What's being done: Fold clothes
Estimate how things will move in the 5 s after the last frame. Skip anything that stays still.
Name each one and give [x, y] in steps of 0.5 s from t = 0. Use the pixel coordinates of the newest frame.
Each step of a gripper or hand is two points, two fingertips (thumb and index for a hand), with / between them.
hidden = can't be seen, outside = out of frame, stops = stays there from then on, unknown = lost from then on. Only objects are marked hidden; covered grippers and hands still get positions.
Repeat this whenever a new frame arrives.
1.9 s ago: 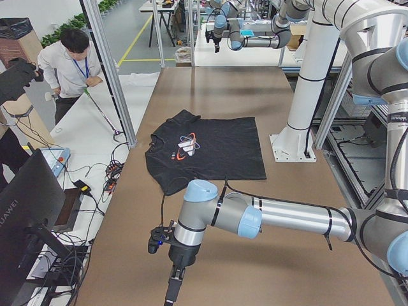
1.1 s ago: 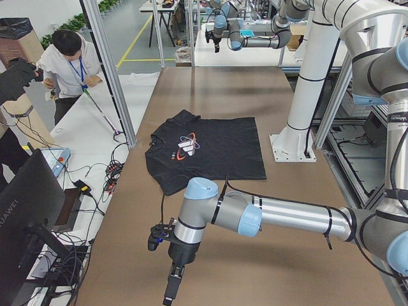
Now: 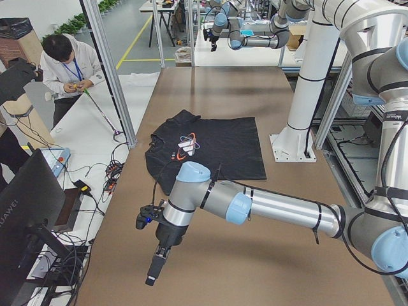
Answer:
left gripper: [149, 285]/[152, 281] [141, 268]/[144, 265] [134, 251]/[137, 248] [132, 231]/[135, 228] [139, 212]/[142, 209] [148, 200]/[151, 198] [157, 192]/[160, 191] [160, 196]/[163, 194] [161, 196]/[164, 194] [162, 195]/[165, 194] [164, 190]/[166, 190]
right gripper: [212, 51]/[215, 51] [209, 53]/[212, 53] [206, 56]/[210, 56] [198, 67]/[203, 66] [190, 85]/[195, 84] [189, 94]/[193, 92] [190, 99]/[194, 98] stops
hand on the left: [74, 86]/[75, 89] [81, 84]/[82, 86] [87, 82]/[88, 84] [86, 82]/[87, 85] [87, 83]/[87, 85] [86, 83]/[87, 85] [86, 82]/[87, 85] [86, 83]/[87, 86] [85, 85]/[86, 87] stops
hand on the right: [79, 85]/[78, 88] [85, 82]/[84, 85] [91, 79]/[89, 82] stops

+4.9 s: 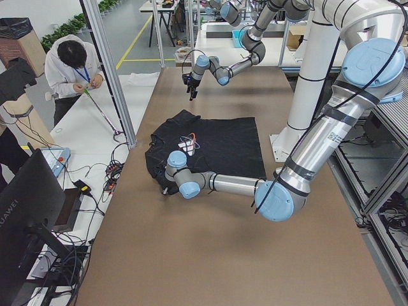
left gripper: [163, 194]/[165, 194] [166, 179]/[168, 179] [170, 166]/[172, 166] [175, 158]/[177, 158] [181, 150]/[183, 150] stops
right gripper: [190, 101]/[195, 98] [190, 101]/[195, 99] [191, 102]/[195, 99] [191, 103]/[196, 100] [192, 104]/[196, 101] [190, 105]/[194, 103] [186, 108]/[190, 106] [184, 110]/[186, 109] stops
hand on the left: [83, 87]/[84, 89] [84, 84]/[85, 86] [84, 81]/[86, 84] [84, 80]/[86, 82] [84, 79]/[86, 81] [83, 79]/[85, 81] [82, 81]/[84, 83] [82, 82]/[84, 84] [82, 84]/[84, 86] [82, 86]/[84, 88] [82, 87]/[84, 90]
hand on the right: [92, 82]/[91, 85] [90, 79]/[88, 82] [89, 77]/[87, 80] [89, 77]/[87, 79] [89, 77]/[87, 79] [89, 76]/[87, 78] [89, 76]/[87, 78] [89, 75]/[87, 77] [89, 68]/[87, 68] [88, 60]/[86, 59] [87, 53]/[85, 50]

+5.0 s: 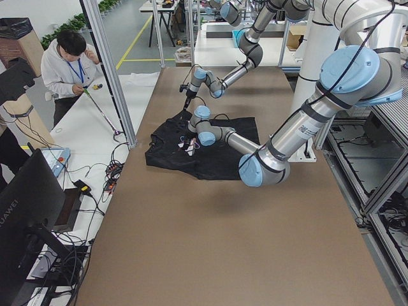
left gripper: [182, 148]/[186, 149] [182, 148]/[186, 149] [180, 147]/[183, 148] [177, 146]/[180, 147] [176, 147]/[179, 148] [181, 149]/[184, 150] [200, 157]/[204, 157] [225, 165]/[228, 165] [248, 172]/[252, 172] [255, 176]/[259, 176] [262, 180]/[267, 181]
right gripper: [184, 110]/[185, 110] [182, 110]/[183, 110] [180, 114]/[181, 114] [177, 120]/[179, 120] [179, 123]/[181, 123] [186, 125]/[188, 125] [206, 121]/[208, 120] [226, 118]/[228, 118] [239, 119]/[242, 118] [242, 118]/[245, 118] [246, 118]/[249, 117]

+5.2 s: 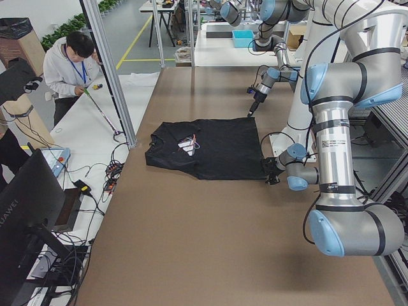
left gripper: [266, 182]/[270, 183] [267, 180]/[271, 181] [267, 179]/[270, 180] [266, 178]/[269, 179] [266, 177]/[268, 178] [265, 177]/[267, 177] [265, 177]/[267, 177] [265, 176]/[267, 177] [265, 176]/[267, 176] [261, 167]/[263, 167] [254, 154]/[256, 154]
right gripper: [247, 117]/[251, 117] [247, 117]/[251, 117] [247, 117]/[251, 117] [248, 117]/[251, 117] [249, 117]/[252, 117] [251, 117]/[253, 117] [252, 117]/[254, 117] [253, 117]/[255, 117] [254, 117]/[255, 117] [252, 110]/[253, 110] [250, 100]/[251, 100]

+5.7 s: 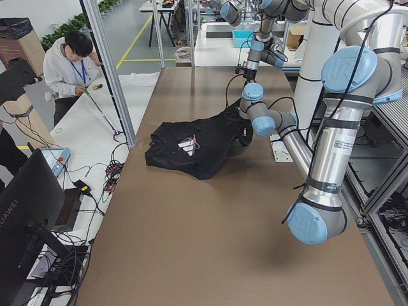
black printed T-shirt: [201, 142] [217, 142] [231, 143] [224, 144] [218, 144] [217, 145] [215, 146] stops
left gripper: [244, 135]/[246, 135] [262, 135]/[263, 135] [274, 136]/[276, 136] [244, 137]/[246, 137] [218, 139]/[220, 139] [208, 146]/[210, 146] [198, 153]/[200, 153] [194, 159]/[196, 159] [199, 162]/[201, 162] [207, 166]/[210, 166] [219, 171]/[222, 171]
right gripper: [246, 86]/[248, 86] [260, 84]/[262, 84] [271, 83]/[273, 83] [252, 85]/[253, 85] [234, 88]/[236, 88] [223, 96]/[225, 96] [212, 105]/[214, 104] [205, 111]/[208, 110] [206, 112]/[209, 111] stops

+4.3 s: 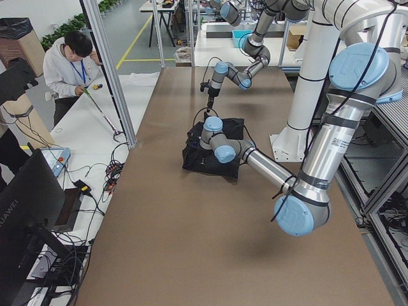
black printed T-shirt: [214, 147] [214, 147] [214, 147] [214, 147] [214, 146] [209, 148] [203, 148] [197, 147] [191, 146] [192, 148] [193, 149]
left gripper: [201, 164]/[205, 164] [214, 169]/[217, 169] [226, 174]/[229, 173] [236, 178]/[239, 177] [235, 177]/[237, 177] [212, 178]/[214, 178] [190, 171]/[192, 171] [169, 161]/[171, 161] [151, 153]/[153, 153] [152, 160]/[154, 160] [152, 166]/[156, 166]
right gripper: [207, 113]/[210, 112] [207, 113]/[210, 112] [207, 113]/[210, 113] [208, 113]/[210, 113] [208, 113]/[210, 113] [208, 113]/[210, 113] [208, 114]/[211, 113] [209, 115]/[212, 114] [209, 116]/[212, 116] [208, 122]/[211, 122] [206, 128]/[209, 128]

